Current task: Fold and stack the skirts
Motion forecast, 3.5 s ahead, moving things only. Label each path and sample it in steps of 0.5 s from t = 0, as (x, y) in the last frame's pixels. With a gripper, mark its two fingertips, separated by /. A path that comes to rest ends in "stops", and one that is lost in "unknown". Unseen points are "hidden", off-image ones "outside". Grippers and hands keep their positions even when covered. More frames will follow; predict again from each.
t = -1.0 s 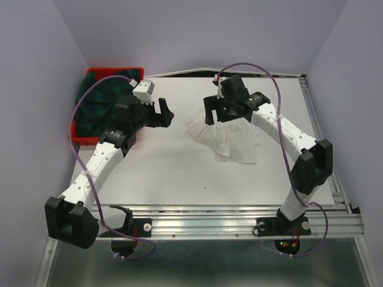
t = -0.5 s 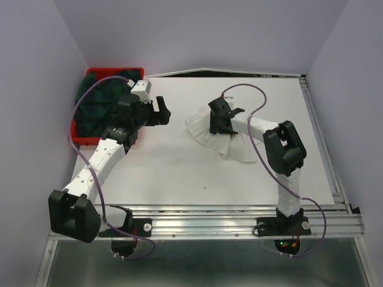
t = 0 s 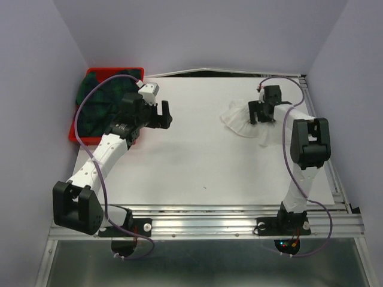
white pleated skirt: (257, 121) (270, 103) (271, 96) stops
robot's left gripper: (153, 115)/(172, 118) (155, 116)/(173, 122) (156, 118)/(173, 124) (154, 117)/(171, 123) (151, 104)/(169, 111) (150, 123)/(167, 131) (148, 121)/(166, 129) unknown
robot's right gripper: (254, 122)/(271, 119) (266, 105)/(282, 99) (266, 98)/(281, 92) (274, 65)/(293, 60) (274, 68)/(295, 60) (257, 145)/(273, 144) (257, 142)/(273, 141) unknown

